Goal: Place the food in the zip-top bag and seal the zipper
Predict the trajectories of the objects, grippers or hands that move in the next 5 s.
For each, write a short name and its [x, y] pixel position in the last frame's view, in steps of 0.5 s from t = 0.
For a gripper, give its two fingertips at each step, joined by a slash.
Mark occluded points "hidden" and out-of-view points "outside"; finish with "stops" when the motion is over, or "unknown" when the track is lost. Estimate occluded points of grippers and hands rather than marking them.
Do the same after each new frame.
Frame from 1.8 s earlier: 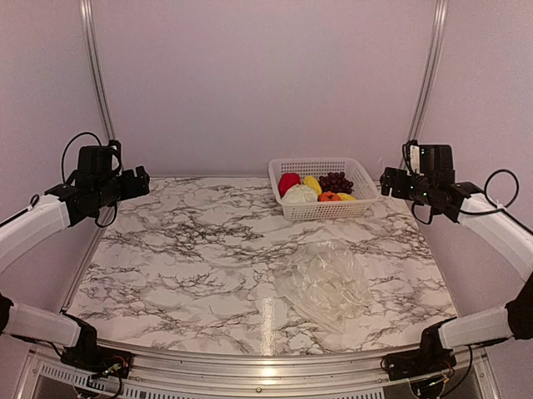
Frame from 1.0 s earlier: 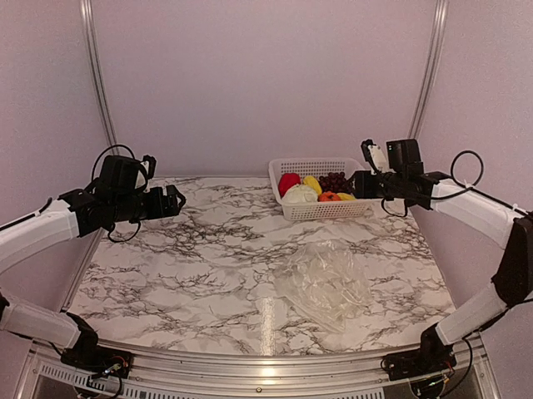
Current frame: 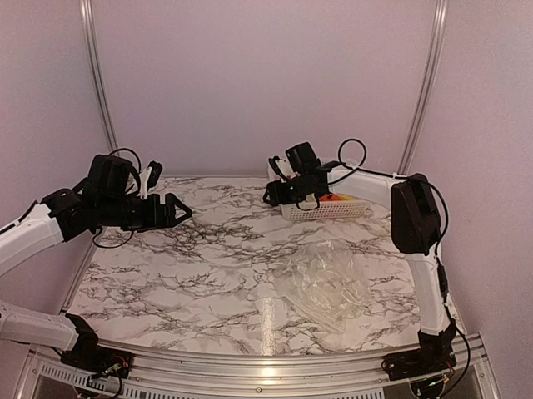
white plastic basket: [321, 189] [313, 191] [247, 222] [193, 247] [193, 247] [189, 251] stops
clear zip-top bag: [323, 283] [323, 283] [323, 283] [323, 283] [323, 283] [323, 283] [323, 283] [323, 283] [326, 279] [296, 236] [277, 190]
white cauliflower: [299, 198] [292, 200] [238, 242] [194, 276] [196, 276] stops
small orange pumpkin: [329, 200] [321, 203] [262, 232] [214, 256] [215, 257] [212, 255] stops
bunch of dark red grapes: hidden hidden hidden [194, 230] [193, 232] [184, 235] [178, 238] stops
red bell pepper: hidden hidden hidden [161, 271] [161, 272] [162, 278] stops
yellow oblong vegetable: [346, 199] [337, 201] [275, 222] [224, 240] [225, 240] [217, 237] [212, 235] stops
robot's left gripper: [167, 218]/[191, 213] [161, 224]/[184, 219] [142, 207]/[171, 203] [137, 213]/[168, 211] [142, 222]/[165, 221] [148, 233]/[159, 232] [133, 242]/[148, 237] [127, 230]/[144, 224] [130, 220]/[147, 214] [150, 204]/[167, 197] [197, 201]/[215, 191]
robot's right gripper: [265, 200]/[279, 199] [260, 204]/[268, 202] [197, 263]/[203, 257] [211, 254]/[220, 242] [260, 248]/[270, 240] [286, 260]/[294, 255] [294, 310]/[302, 301] [295, 319]/[304, 306] [314, 317]/[322, 306] [302, 243]/[302, 243] [302, 166]/[302, 166]

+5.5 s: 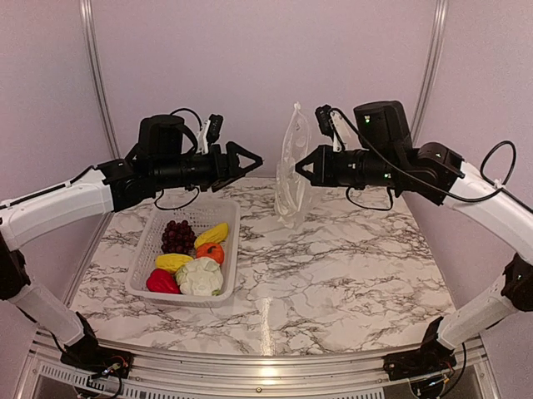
clear zip-top bag: [294, 173] [289, 189] [282, 201] [282, 203] [302, 196] [316, 194] [311, 204] [309, 210] [310, 213] stops
white cauliflower: [200, 277] [200, 277] [200, 277] [200, 277] [200, 277] [200, 277] [200, 277] [200, 277] [204, 278] [211, 263] [223, 218]
robot's left gripper: [245, 173]/[262, 162] [260, 175]/[280, 167] [273, 183]/[273, 183] [275, 182]/[275, 182] [253, 185]/[278, 181] [186, 227]/[215, 229] [162, 269]/[191, 271] [172, 270]/[196, 272] [183, 275]/[203, 276] [193, 278]/[200, 277] [192, 229]/[199, 228]
robot's right gripper: [298, 166]/[298, 166] [288, 180]/[288, 180] [291, 189]/[300, 189] [298, 177]/[298, 177] [310, 167]/[310, 167] [323, 172]/[323, 172] [316, 180]/[316, 180] [314, 186]/[314, 186] [316, 190]/[316, 190] [316, 192]/[316, 192] [322, 178]/[322, 178]

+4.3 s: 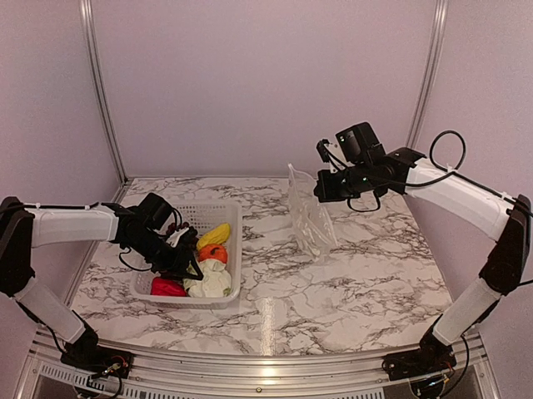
clear zip-top bag: [311, 214] [313, 213] [315, 212] [307, 220] [294, 231] [307, 220] [310, 223] [308, 223] [301, 228] [299, 226] [303, 211]
white cauliflower: [207, 278] [219, 233] [231, 188] [252, 180] [274, 199] [269, 210] [282, 201] [293, 210] [289, 228] [288, 229] [294, 214]
robot's left gripper: [191, 279]/[202, 278] [193, 252]/[199, 250] [199, 190]/[204, 186] [248, 181]/[254, 178] [257, 203]/[263, 200] [253, 215]/[259, 214] [268, 204]/[273, 202] [272, 201]/[292, 194] [248, 184]/[268, 175] [247, 236]/[265, 232] [266, 227]/[266, 227]
robot's right gripper: [316, 192]/[316, 192] [318, 185]/[318, 185] [324, 170]/[324, 170] [302, 201]/[302, 201] [293, 205]/[293, 205] [288, 195]/[288, 195] [278, 193]/[278, 193] [287, 186]/[287, 186] [293, 190]/[293, 190] [293, 188]/[293, 188] [300, 178]/[300, 178]

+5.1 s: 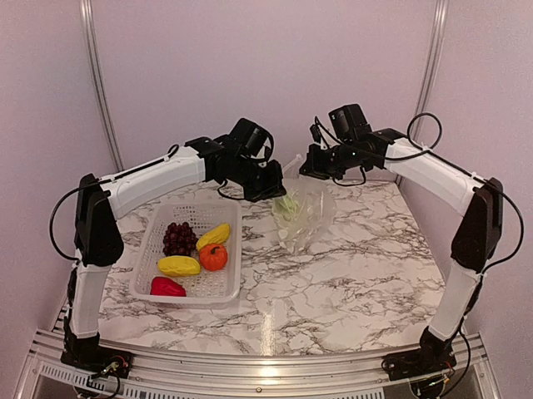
clear zip-top bag: [303, 208] [325, 198] [331, 203] [325, 217] [321, 231] [322, 233] [323, 236] [322, 236] [320, 235] [320, 235] [316, 238]
white cauliflower: [297, 209] [327, 209] [336, 213] [330, 220] [326, 228] [325, 231] [324, 234] [322, 234] [321, 233] [321, 233] [316, 236]
small orange pumpkin: [213, 257] [213, 257] [213, 257] [213, 257] [213, 257] [213, 257] [213, 257] [215, 256] [214, 260] [208, 258] [244, 229]
robot's left gripper: [284, 194]/[284, 194] [302, 180]/[303, 180] [267, 197]/[294, 191] [203, 201]/[236, 200] [180, 217]/[213, 219] [190, 244]/[220, 248] [195, 244]/[225, 252] [206, 248]/[231, 255] [204, 251]/[230, 258] [198, 255]/[222, 261] [223, 204]/[248, 205]
robot's right gripper: [301, 171]/[301, 171] [327, 162]/[327, 162] [325, 190]/[325, 190] [312, 200]/[312, 200] [314, 214]/[314, 214] [320, 220]/[320, 220] [319, 219]/[319, 219] [314, 216]/[314, 216] [312, 211]/[312, 211] stops

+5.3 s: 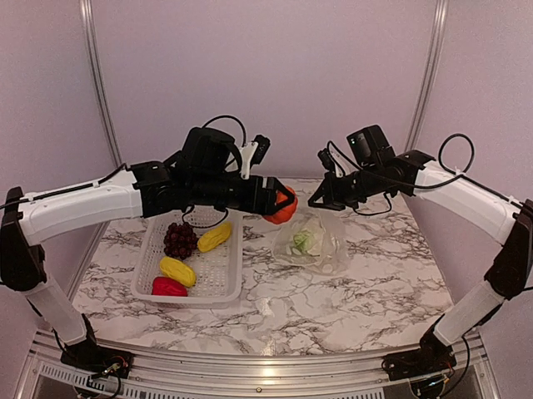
clear zip-top bag: [311, 240] [306, 239] [306, 239] [306, 239] [308, 239] [310, 236] [312, 229] [320, 229] [327, 229] [330, 231] [328, 234]
white cauliflower: [312, 239] [306, 238] [306, 237] [306, 237] [308, 238] [307, 236] [308, 232] [317, 233] [326, 233] stops
small orange pumpkin: [280, 205] [294, 232] [304, 256] [304, 258] [307, 258] [310, 256] [313, 254] [324, 254] [335, 254] stops
robot's left gripper: [269, 196]/[292, 199] [282, 220]/[307, 222] [289, 220]/[320, 219] [264, 203]/[286, 200] [278, 228]/[284, 227] [290, 208]/[290, 208] [292, 204]/[292, 204] [292, 203]/[295, 202] [256, 188]/[285, 176] [203, 189]/[235, 182] [182, 212]/[209, 213]
robot's right gripper: [309, 203]/[309, 203] [306, 199]/[306, 199] [308, 197]/[308, 197] [312, 197]/[312, 197] [311, 204]/[314, 205] [313, 218]/[323, 220] [325, 203]/[331, 204] [323, 202]/[323, 202] [340, 191]/[340, 191] [334, 201]/[334, 201] [334, 209]/[334, 209]

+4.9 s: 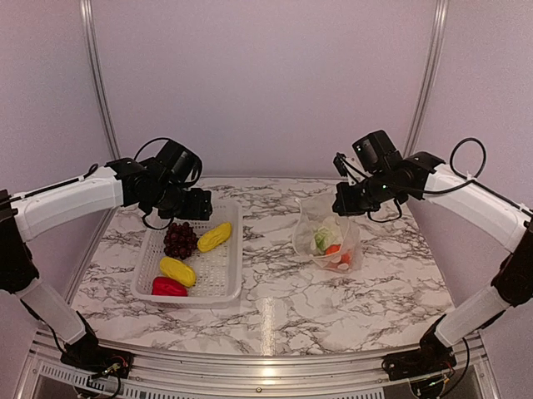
clear zip-top bag: [328, 234] [327, 234] [327, 235] [327, 235] [326, 235] [326, 235] [326, 235] [320, 234] [311, 234] [302, 234] [302, 233]
white cauliflower: [329, 235] [328, 236] [328, 236] [328, 237] [328, 237] [328, 237] [328, 237] [322, 237] [313, 237] [303, 236] [305, 236]
small orange pumpkin: [337, 256] [336, 257] [336, 257] [336, 258] [336, 258] [336, 258] [336, 258] [333, 258] [321, 258] [308, 258] [311, 257]
bunch of dark red grapes: [180, 241] [180, 241] [180, 241] [181, 242] [181, 243] [183, 230] [194, 197] [213, 174] [252, 166] [281, 186] [292, 208]
robot's left gripper: [183, 210]/[211, 211] [169, 229]/[194, 233] [167, 232]/[189, 237] [170, 236]/[191, 241] [176, 233]/[184, 234] [180, 218]/[183, 218] [190, 181]/[192, 180] [211, 159]/[212, 159] [247, 153]/[248, 152] [279, 178]/[280, 177] [293, 214]/[294, 214]
robot's right gripper: [334, 208]/[334, 208] [331, 211]/[331, 211] [331, 213]/[331, 213] [332, 213]/[332, 213] [331, 213]/[331, 213] [331, 214]/[331, 214] [329, 215]/[329, 215] [321, 209]/[321, 209] [311, 203]/[311, 203] [306, 196]/[306, 196] [306, 195]/[306, 195]

